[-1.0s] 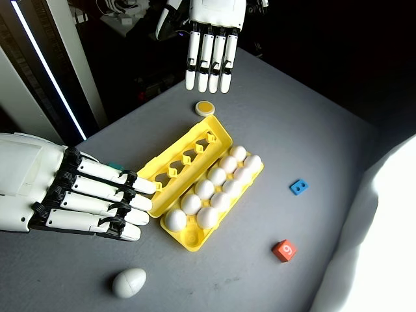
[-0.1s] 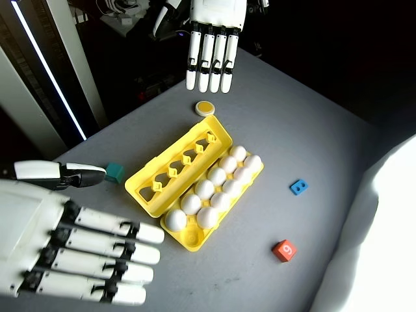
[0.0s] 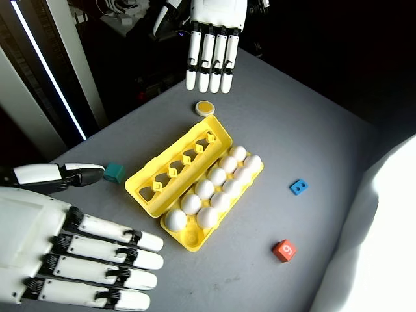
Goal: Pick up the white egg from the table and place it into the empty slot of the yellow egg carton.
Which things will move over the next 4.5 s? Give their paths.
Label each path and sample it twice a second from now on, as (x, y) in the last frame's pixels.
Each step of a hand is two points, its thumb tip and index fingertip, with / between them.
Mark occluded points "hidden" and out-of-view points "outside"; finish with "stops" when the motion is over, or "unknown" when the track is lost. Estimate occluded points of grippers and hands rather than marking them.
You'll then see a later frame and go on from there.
white egg: hidden hidden (129, 283) hidden hidden hidden (169, 258) (186, 235) hidden hidden
left robot hand: (104, 172)/(162, 244) (122, 217)/(171, 271) (129, 248)/(164, 297) (129, 258)/(158, 295) (129, 268)/(152, 293) (135, 271)/(155, 287) (162, 249)/(186, 267) (180, 221)/(206, 242) (189, 201)/(222, 233) (194, 190)/(231, 228)

